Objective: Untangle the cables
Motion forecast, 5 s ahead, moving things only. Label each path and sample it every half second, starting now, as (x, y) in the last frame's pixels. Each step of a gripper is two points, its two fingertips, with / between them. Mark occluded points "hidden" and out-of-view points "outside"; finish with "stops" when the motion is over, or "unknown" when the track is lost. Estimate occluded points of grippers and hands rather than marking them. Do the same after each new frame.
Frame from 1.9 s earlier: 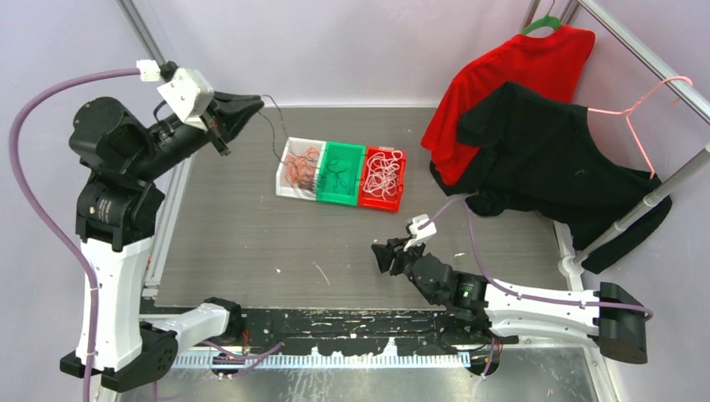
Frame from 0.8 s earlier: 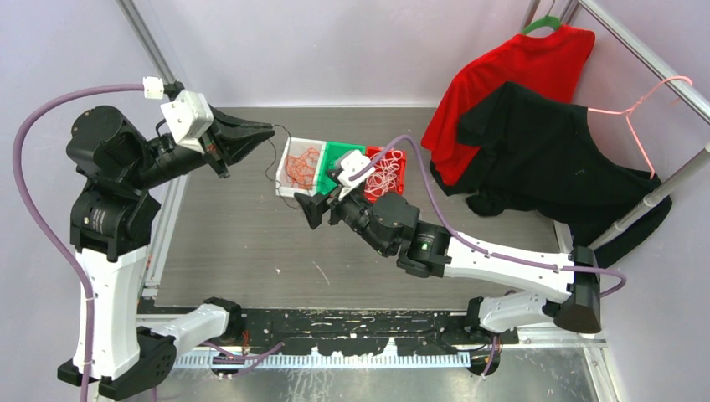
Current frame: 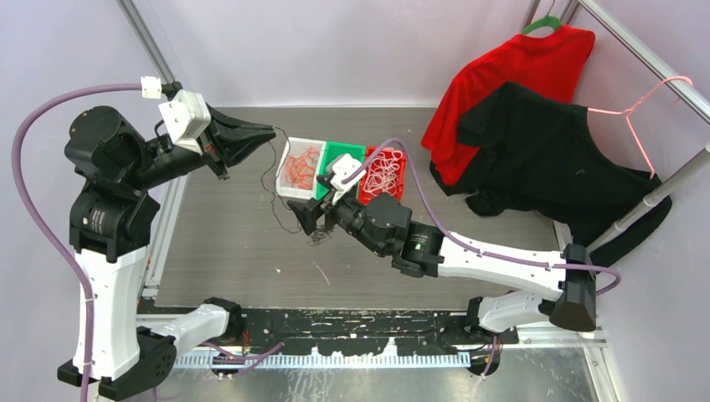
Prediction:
long black cable: (286, 198) (288, 189) (286, 184) (278, 185) (281, 188) (272, 187) (276, 175) (284, 161) (282, 158) stops
short black cable: (317, 233) hidden hidden (291, 209) (303, 224) (279, 231) (281, 222) (300, 210) (301, 210) (310, 189) (311, 211)
robot's left gripper: (275, 129)/(275, 129) (273, 128)/(274, 128) (272, 127)/(273, 127) (272, 127)/(272, 128) (272, 127)/(272, 128) (273, 114)/(273, 115) (272, 91)/(273, 92) (264, 74)/(264, 75) (269, 70)/(270, 71) (272, 75)/(272, 76) (271, 78)/(271, 78)
robot's right gripper: (289, 201)/(315, 177) (293, 204)/(319, 180) (286, 207)/(310, 183) (277, 214)/(299, 185) (273, 208)/(293, 180) (263, 206)/(275, 190) (291, 235)/(300, 224) (335, 249)/(343, 241) (307, 219)/(328, 198) (280, 216)/(296, 191) (281, 210)/(289, 198)

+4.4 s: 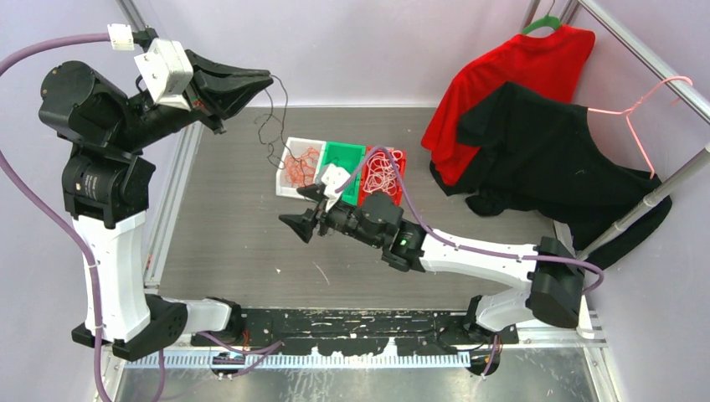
long black cable: (283, 150) (281, 152) (280, 154) (278, 157) (268, 117) (228, 77) (189, 42) (218, 53) (288, 127) (295, 140) (301, 154)
short black cable: (309, 187) (311, 208) (312, 230) (314, 252) (329, 259) (339, 267) (345, 274) (344, 268) (346, 232) (352, 238) (358, 244)
robot's left gripper: (271, 74)/(272, 75) (271, 77)/(272, 78) (268, 78)/(268, 78) (258, 69)/(259, 70) (231, 3)/(232, 4) outside outside outside (285, 60)/(285, 60) (285, 53)/(286, 54) (283, 49)/(284, 50)
robot's right gripper: (280, 215)/(297, 190) (282, 208)/(291, 196) (279, 210)/(283, 205) (295, 229)/(297, 226) (312, 241)/(315, 238) (321, 250)/(326, 245) (331, 261)/(339, 254) (323, 250)/(338, 237) (318, 209)/(339, 191) (332, 249)/(354, 229) (338, 246)/(362, 227)

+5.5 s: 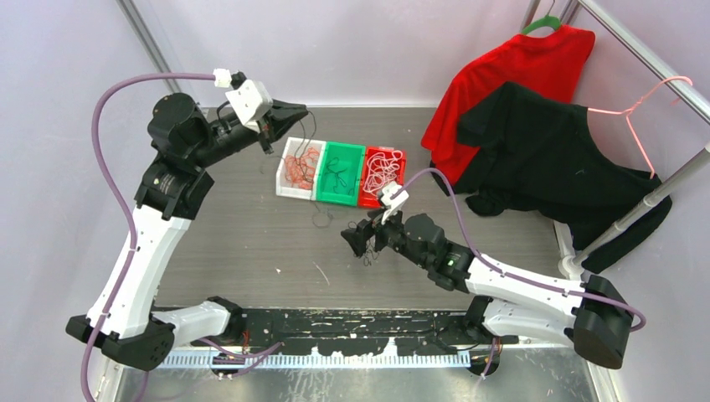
long black cable: (306, 169) (316, 179) (323, 154) (331, 130) (321, 113) (327, 132) (346, 159) (345, 164) (341, 172) stops
short black cable: (365, 250) (357, 247) (355, 235) (362, 216) (370, 210) (380, 220) (390, 229) (397, 233) stops
robot's left gripper: (307, 108)/(308, 108) (321, 122)/(321, 123) (328, 97)/(328, 97) (343, 71)/(343, 71) (322, 39)/(322, 39) (334, 68)/(335, 68) (370, 110)/(370, 111) (370, 121)/(370, 121) (355, 137)/(355, 137) (352, 150)/(352, 150) (351, 157)/(351, 157)
robot's right gripper: (342, 232)/(367, 213) (335, 230)/(356, 215) (337, 212)/(359, 202) (347, 188)/(369, 183) (355, 183)/(376, 179) (364, 194)/(385, 190) (378, 201)/(399, 198) (385, 205)/(406, 203) (386, 208)/(407, 207) (387, 213)/(408, 212) (387, 214)/(408, 213)

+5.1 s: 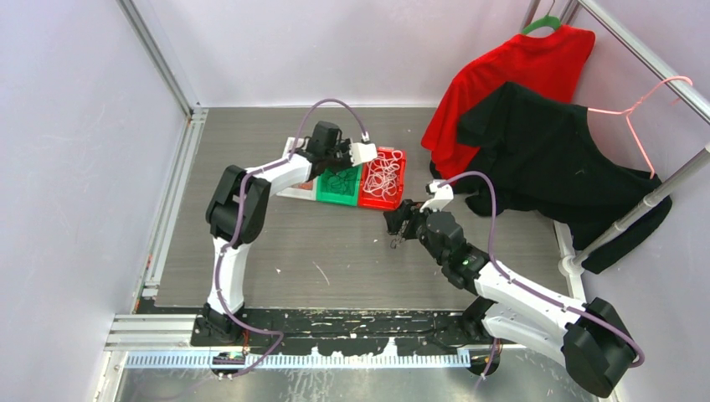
short black cable: (396, 237) (395, 236) (396, 233) (384, 220) (362, 199) (347, 184) (348, 183) (344, 184) (338, 184) stops
robot's left gripper: (351, 160)/(351, 160) (351, 152)/(355, 168) (348, 134)/(354, 157) (333, 126)/(342, 154) (339, 193)/(346, 212) (352, 186)/(355, 196) (351, 192)/(356, 203) (345, 200)/(345, 200) (320, 205)/(320, 206) (332, 171)/(332, 172) (320, 139)/(333, 163)
robot's right gripper: (386, 212)/(407, 211) (385, 210)/(406, 210) (385, 208)/(406, 207) (384, 186)/(404, 191) (357, 167)/(374, 174) (344, 163)/(358, 171) (342, 162)/(355, 169) (350, 162)/(364, 170) (379, 165)/(395, 174) (393, 176)/(412, 185) (400, 180)/(421, 189)

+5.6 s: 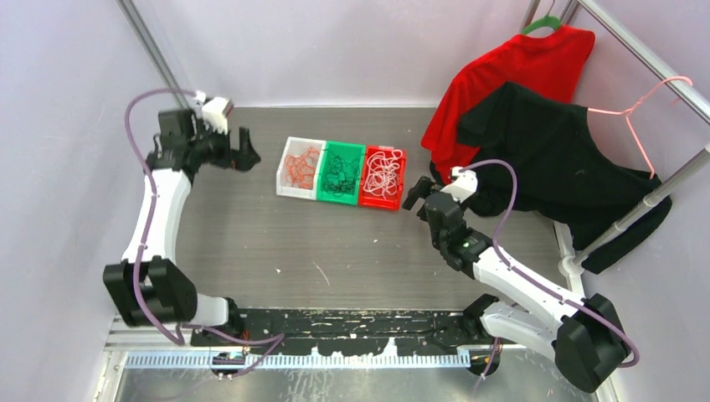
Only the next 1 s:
robot's left gripper: (235, 150)/(262, 158) (246, 206)/(272, 208) (243, 206)/(270, 209)
robot's right gripper: (413, 190)/(443, 201) (471, 192)/(500, 211) (464, 197)/(493, 209)

